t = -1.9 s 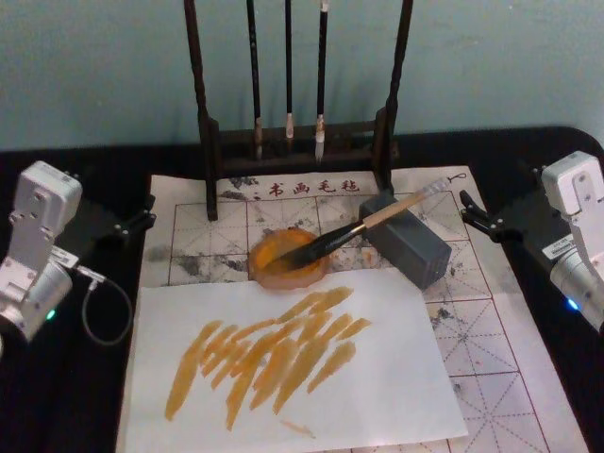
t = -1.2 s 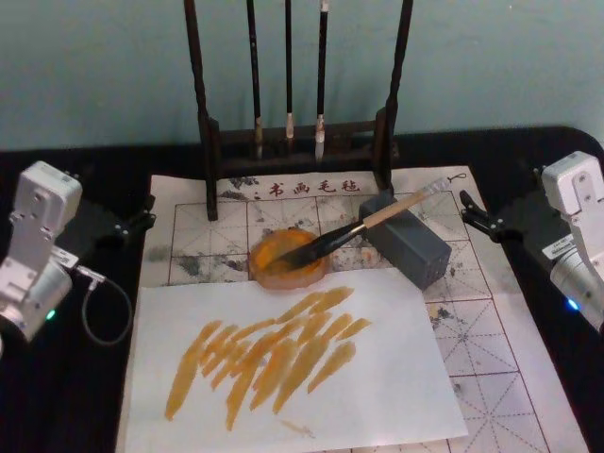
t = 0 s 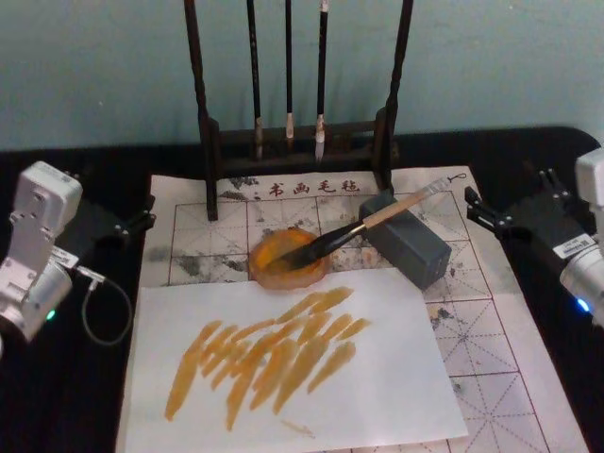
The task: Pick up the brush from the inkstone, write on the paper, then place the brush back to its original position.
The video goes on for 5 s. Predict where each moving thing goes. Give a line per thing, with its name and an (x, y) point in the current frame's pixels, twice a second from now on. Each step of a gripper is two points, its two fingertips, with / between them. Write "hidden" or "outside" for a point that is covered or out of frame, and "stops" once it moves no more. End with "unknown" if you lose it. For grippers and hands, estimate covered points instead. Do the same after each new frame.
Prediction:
robot's right gripper: (470, 189)/(523, 164) (459, 194)/(504, 184) (440, 181)/(470, 190) (429, 176)/(450, 194) (420, 172)/(438, 193) (414, 170)/(430, 192) (412, 168)/(428, 191) (411, 166)/(427, 188) (411, 166)/(427, 189) (411, 166)/(426, 188) (414, 171)/(423, 183)

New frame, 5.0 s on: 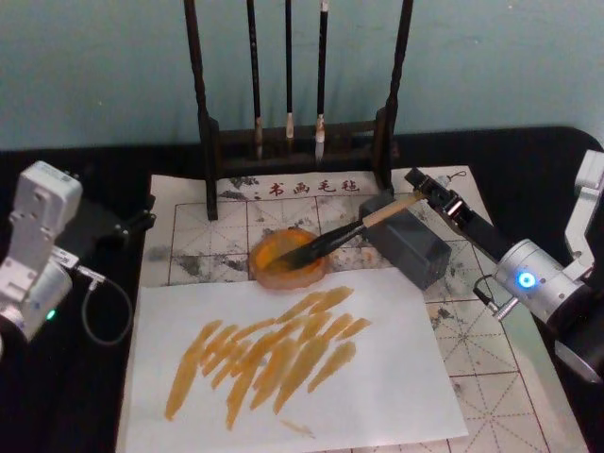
large calligraphy brush with wooden handle: (351, 229) (351, 228) (351, 228) (353, 216) (354, 213) (350, 216) (342, 219) (323, 236) (309, 242) (304, 246) (300, 249)
robot's right gripper: (414, 171)/(423, 183) (419, 176)/(422, 181) (419, 176)/(422, 181) (424, 167)/(426, 173) (428, 158)/(429, 164) (420, 161)/(421, 166) (406, 157)/(408, 161) (382, 167)/(385, 170) (363, 171)/(366, 173) (351, 175)/(355, 176) (346, 176)/(350, 176)

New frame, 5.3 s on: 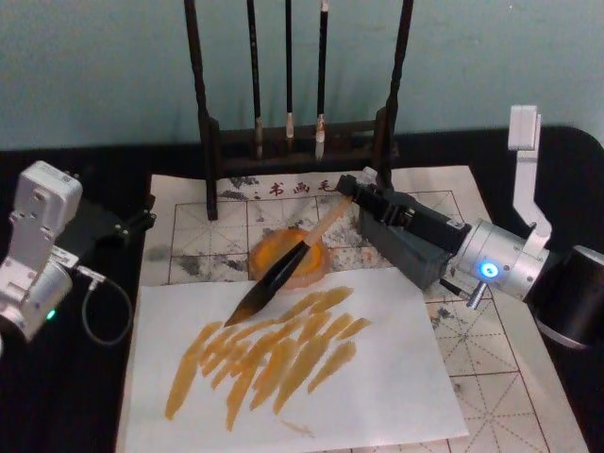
large calligraphy brush with wooden handle: (298, 251) (301, 251) (306, 251) (313, 249) (323, 246) (329, 240) (331, 230) (334, 218) (338, 210) stops
robot's right gripper: (344, 178)/(348, 178) (347, 180)/(351, 179) (352, 179)/(357, 178) (359, 180)/(364, 178) (368, 176)/(373, 175) (375, 172)/(380, 170) (381, 155)/(386, 154) (385, 150)/(389, 150) (393, 143)/(398, 144) (398, 144)/(403, 146) (400, 152)/(405, 154)

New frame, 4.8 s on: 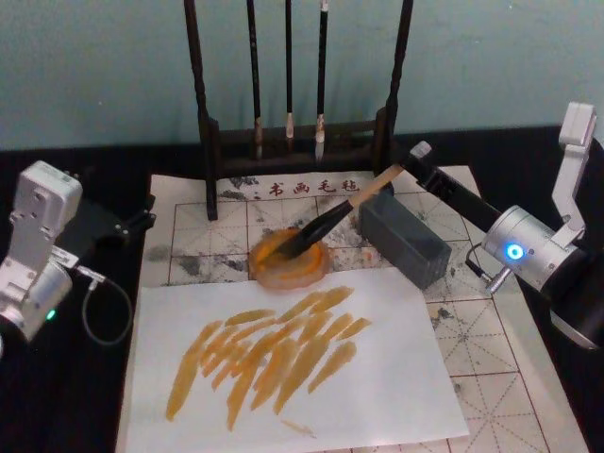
large calligraphy brush with wooden handle: (342, 208) (343, 213) (345, 216) stops
robot's right gripper: (399, 148)/(404, 150) (402, 156)/(406, 159) (408, 161)/(412, 164) (410, 167)/(415, 170) (411, 169)/(416, 173) (411, 170)/(416, 173) (404, 167)/(417, 177) (399, 163)/(423, 179) (399, 162)/(424, 180) (410, 166)/(436, 181) (440, 187)/(473, 185)

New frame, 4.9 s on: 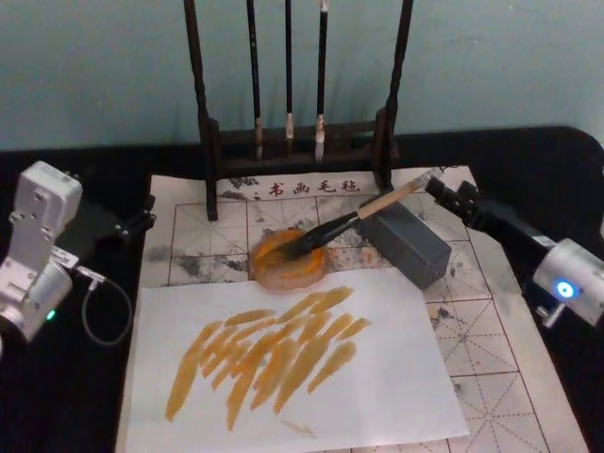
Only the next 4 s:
robot's right gripper: (433, 180)/(464, 183) (449, 209)/(492, 195) stops

